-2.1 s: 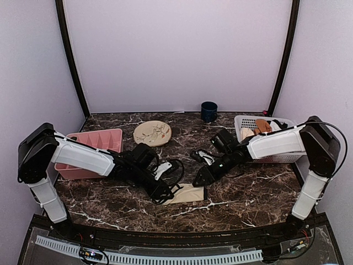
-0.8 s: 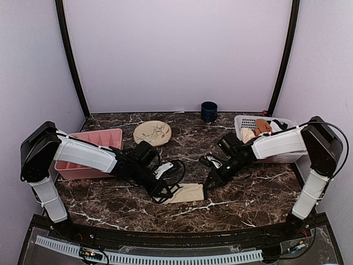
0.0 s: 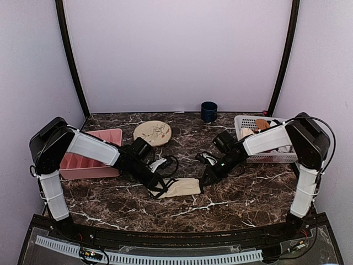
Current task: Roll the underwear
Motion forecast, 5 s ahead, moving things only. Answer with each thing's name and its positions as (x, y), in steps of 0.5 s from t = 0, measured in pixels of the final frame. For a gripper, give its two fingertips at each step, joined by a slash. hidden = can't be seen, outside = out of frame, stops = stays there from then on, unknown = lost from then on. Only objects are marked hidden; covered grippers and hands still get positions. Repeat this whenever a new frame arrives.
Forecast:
beige underwear with black trim: (176, 188) (176, 183) (176, 183) (177, 184) (181, 186) (181, 186) (181, 186) (181, 189) (180, 194) stops
robot's left gripper: (166, 190)/(166, 190) (162, 180)/(166, 182) (153, 188)/(158, 192) (155, 188)/(159, 191) (164, 176)/(168, 181) (163, 185)/(167, 199) (181, 197)/(182, 211) (180, 207)/(180, 209) (178, 215)/(178, 216) stops
robot's right gripper: (201, 185)/(201, 185) (200, 178)/(205, 177) (193, 167)/(196, 166) (196, 180)/(198, 180) (193, 205)/(195, 204) (182, 184)/(184, 183) (180, 198)/(181, 198) (178, 200)/(179, 199) (196, 192)/(199, 188) (191, 212)/(193, 202) (180, 219)/(181, 210)

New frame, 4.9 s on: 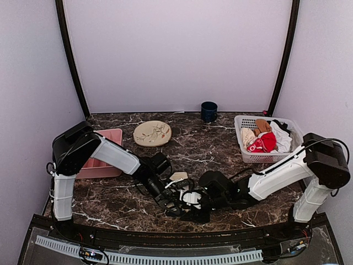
robot's left gripper: (178, 214)/(179, 214) (177, 214)/(178, 214) (160, 184)/(164, 190) (143, 169)/(155, 185) (173, 201)/(172, 220) (178, 211)/(177, 215) (180, 215)/(180, 217) (179, 216)/(179, 217) (179, 214)/(179, 215) (178, 214)/(178, 214) (174, 213)/(174, 214)
robot's right gripper: (181, 219)/(182, 208) (181, 215)/(181, 214) (182, 214)/(182, 213) (184, 212)/(184, 211) (183, 210)/(183, 210) (183, 210)/(184, 210) (193, 193)/(196, 186) (214, 170)/(227, 155) (202, 209)/(207, 193) (183, 215)/(184, 203) (182, 216)/(182, 213)

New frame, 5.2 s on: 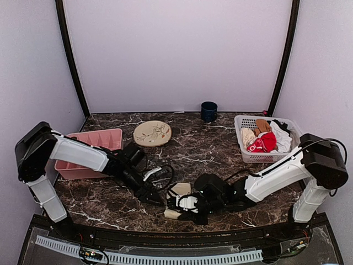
beige underwear with black trim: (178, 201) (175, 201) (174, 202) (176, 203) (179, 207) (179, 208) (179, 208) (179, 209) (179, 211) (179, 212) (181, 213)
robot's left gripper: (160, 200)/(163, 205) (152, 183)/(155, 197) (169, 201)/(169, 216) (173, 209)/(173, 213) (176, 217)/(175, 219) (175, 218)/(175, 218) (176, 217)/(176, 217) (164, 203)/(166, 206) (160, 187)/(162, 202) (175, 211)/(175, 225) (177, 217)/(177, 220)
robot's right gripper: (179, 218)/(179, 215) (178, 214)/(178, 213) (174, 212)/(175, 212) (176, 210)/(177, 210) (190, 197)/(192, 192) (188, 218)/(189, 207) (180, 219)/(180, 212) (180, 218)/(180, 216) (180, 215)/(180, 214) (180, 214)/(180, 214) (182, 202)/(184, 198)

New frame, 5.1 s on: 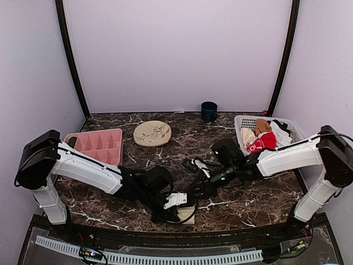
beige underwear with black trim: (181, 214) (181, 213) (181, 213) (182, 213) (181, 213) (178, 214) (178, 213) (178, 213) (168, 190) (141, 149) (107, 131)
robot's left gripper: (178, 217)/(178, 220) (179, 217)/(179, 218) (178, 216)/(179, 216) (175, 212)/(178, 214) (155, 173)/(165, 185) (147, 160)/(158, 174) (175, 202)/(174, 221) (179, 209)/(178, 218) (174, 214)/(174, 217) (142, 146)/(144, 147) (91, 130)/(93, 129)
robot's right gripper: (186, 197)/(187, 192) (197, 213)/(198, 204) (186, 219)/(187, 209) (185, 217)/(185, 215) (188, 214)/(188, 213) (183, 212)/(183, 212) (183, 210)/(183, 210) (183, 210)/(183, 210) (185, 188)/(187, 186) (194, 146)/(200, 142) (209, 113)/(223, 109)

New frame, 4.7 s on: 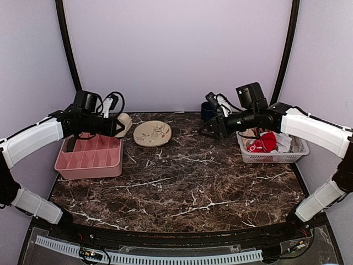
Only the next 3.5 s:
beige underwear with black trim: (122, 125) (98, 134) (80, 142) (81, 145) stops
robot's left gripper: (121, 128)/(124, 128) (84, 136)/(86, 136) (78, 141)/(81, 141) (82, 148)/(86, 148) (77, 141)/(88, 141) (78, 108)/(95, 107) (118, 111)/(137, 112) (146, 160)/(165, 165)
robot's right gripper: (199, 132)/(208, 127) (216, 106)/(230, 104) (224, 100)/(235, 102) (224, 100)/(234, 103) (224, 102)/(234, 105) (226, 102)/(237, 105) (232, 110)/(242, 114) (224, 158)/(235, 159)

